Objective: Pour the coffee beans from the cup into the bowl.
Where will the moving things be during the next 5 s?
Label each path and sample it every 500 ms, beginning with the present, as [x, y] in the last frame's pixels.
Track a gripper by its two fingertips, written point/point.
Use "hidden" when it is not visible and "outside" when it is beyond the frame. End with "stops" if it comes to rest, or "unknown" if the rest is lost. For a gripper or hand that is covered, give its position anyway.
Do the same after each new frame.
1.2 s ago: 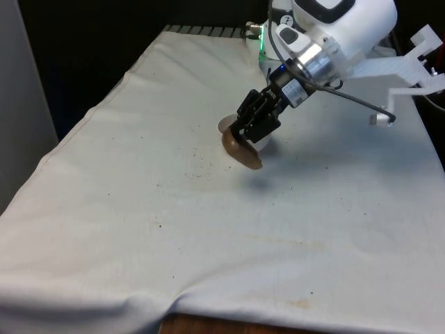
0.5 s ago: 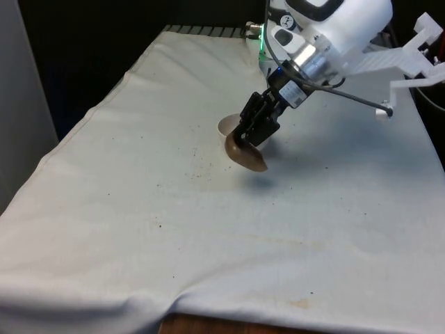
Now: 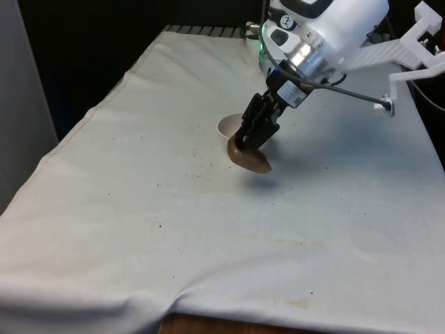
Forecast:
brown wooden cup: [248, 154] [249, 153] [254, 155] [261, 157] [268, 159] [275, 161] [279, 166] [271, 172] [253, 179] [236, 186] [236, 186]
black robot gripper: [243, 148]/[238, 141] [243, 148]/[239, 141] [247, 150]/[244, 143] [254, 152]/[251, 145] [261, 154]/[259, 147] [268, 157]/[266, 151] [271, 162]/[269, 156] [263, 168]/[263, 161] [246, 173]/[247, 166] [229, 178]/[231, 170] [227, 162]/[229, 152]

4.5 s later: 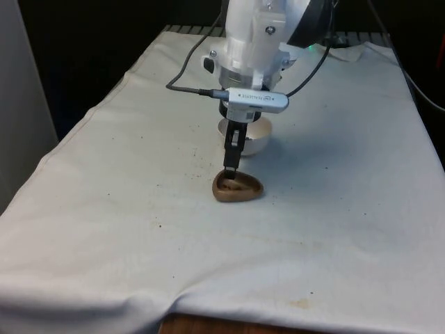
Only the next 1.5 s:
black robot gripper: [229, 178]/[231, 170] [227, 162]/[229, 152] [225, 147]/[227, 133] [223, 131]/[225, 114]

